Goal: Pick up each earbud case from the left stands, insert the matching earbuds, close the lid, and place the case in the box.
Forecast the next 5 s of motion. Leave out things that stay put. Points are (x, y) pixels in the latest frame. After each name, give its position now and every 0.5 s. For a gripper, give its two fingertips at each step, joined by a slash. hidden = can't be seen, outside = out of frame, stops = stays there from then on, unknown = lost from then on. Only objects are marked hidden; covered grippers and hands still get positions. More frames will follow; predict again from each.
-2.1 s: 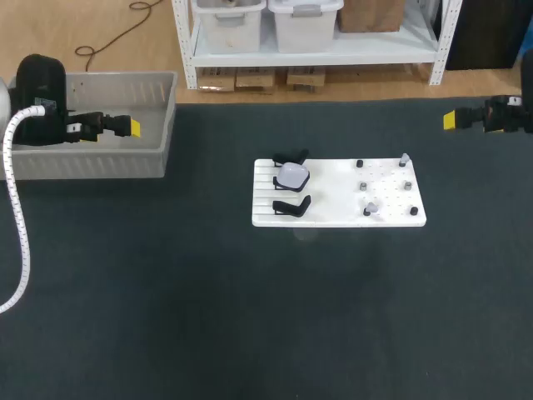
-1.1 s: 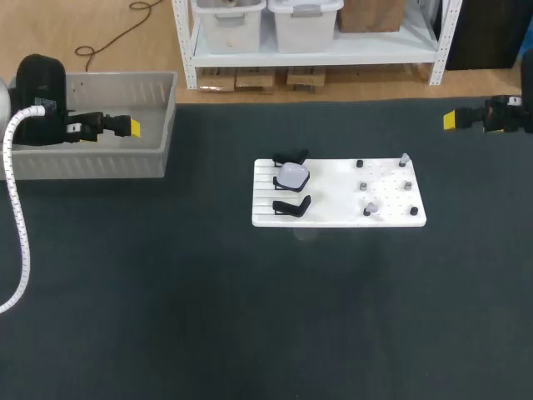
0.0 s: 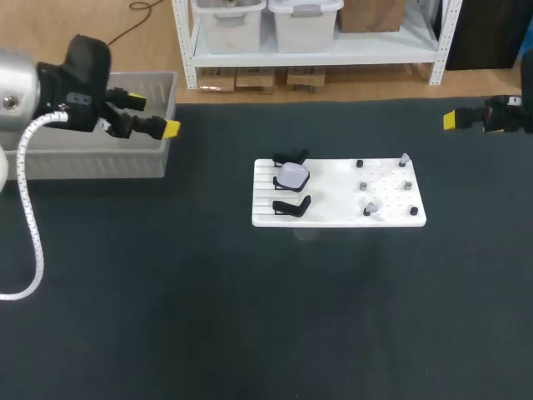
robot's left gripper: (147, 105)/(175, 128) (196, 120)/(207, 152) (239, 134)/(240, 166) (254, 151)/(254, 182) (267, 161)/(267, 193) (275, 160)/(275, 190) (280, 164)/(280, 190) (286, 168)/(286, 188) (288, 170)/(288, 187) (291, 172)/(291, 187) (290, 168)/(290, 176)

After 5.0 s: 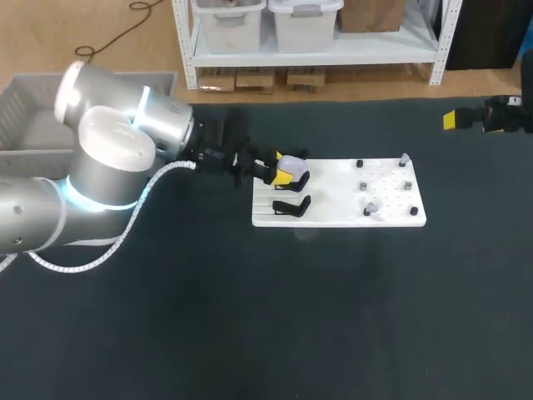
lavender earbud case: (291, 168) (279, 136) (268, 127) (273, 132) (282, 141) (286, 150) (286, 155) stops
robot's left gripper: (290, 168)/(290, 176) (282, 137)/(281, 146) (272, 128)/(272, 137) (272, 129)/(272, 138) (287, 142)/(287, 152) (289, 148)/(289, 158) (291, 155)/(290, 165) stops
robot's right gripper: (447, 125)/(484, 127) (447, 125)/(484, 127) (447, 125)/(484, 127) (447, 125)/(484, 127) (409, 140)/(445, 125) (372, 163)/(412, 146) (360, 182)/(402, 165) (320, 181)/(364, 162) (289, 179)/(330, 161) (286, 172)/(327, 157) (288, 168)/(328, 155)

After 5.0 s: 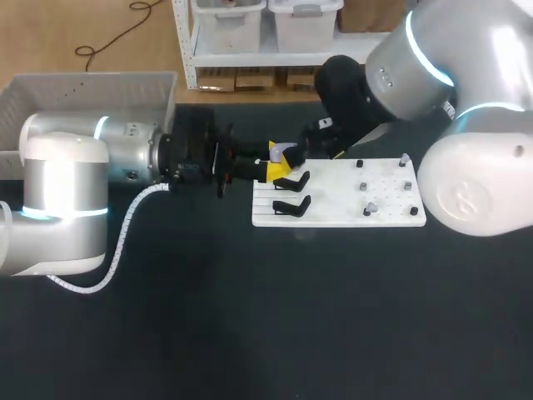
robot's right gripper: (288, 168)/(328, 155) (294, 146)/(336, 135) (336, 133)/(380, 114) (388, 152)/(433, 128) (398, 159)/(439, 139) (396, 157)/(436, 139) (398, 159)/(438, 139) (393, 166)/(431, 144) (400, 161)/(420, 150) (400, 164)/(416, 155) (404, 163)/(411, 159)

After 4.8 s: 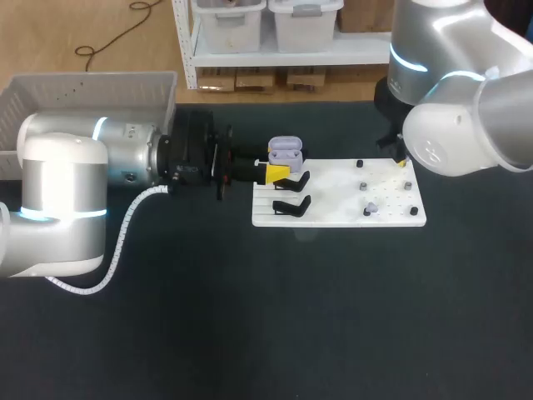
lavender earbud: (407, 158) (410, 156) (411, 147) (386, 138) (391, 138) (376, 136) (357, 135) (342, 133) (337, 133) (323, 133) (304, 132)
robot's right gripper: (402, 164)/(414, 157) (406, 160)/(413, 156) (408, 151)/(416, 148) (384, 142)/(394, 139) (386, 143)/(395, 140) (380, 126)/(391, 126) (336, 136)/(347, 136) (339, 137)/(350, 137) (337, 130)/(348, 130) (320, 137)/(331, 139) (297, 134)/(307, 136)

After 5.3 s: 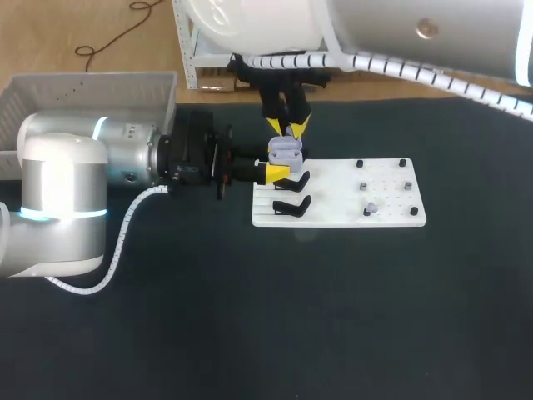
lavender earbud: (291, 132) (285, 139) (279, 144) (284, 146) (288, 150) (290, 153) stops
robot's right gripper: (289, 135)/(298, 137) (280, 140)/(290, 142) (278, 145)/(287, 147) (283, 147)/(292, 150) (287, 151)/(296, 153) (276, 151)/(298, 156) (267, 144)/(328, 150) (329, 175)/(386, 185) (362, 201)/(393, 213) (376, 206)/(403, 214) (368, 201)/(394, 207)

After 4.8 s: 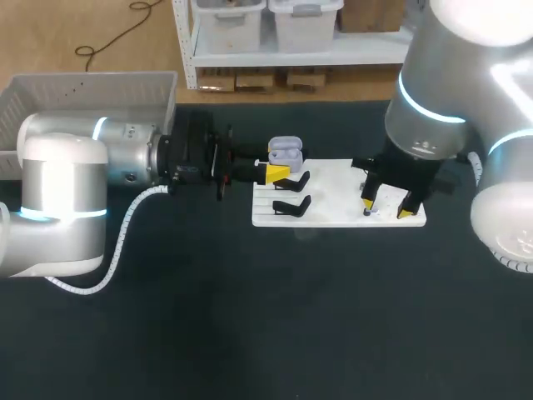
lavender earbud: (371, 208) (371, 208) (371, 208) (371, 208) (371, 208) (371, 208) (371, 208) (371, 208) (372, 206) (372, 201) (373, 195)
robot's right gripper: (373, 207)/(399, 214) (367, 197)/(392, 203) (365, 207)/(389, 213) (369, 207)/(389, 213) (367, 209)/(384, 214) (367, 210)/(378, 213) (366, 208)/(379, 212) (367, 208)/(379, 212) (367, 209)/(378, 212) (368, 210)/(376, 213) (372, 204)/(381, 206)

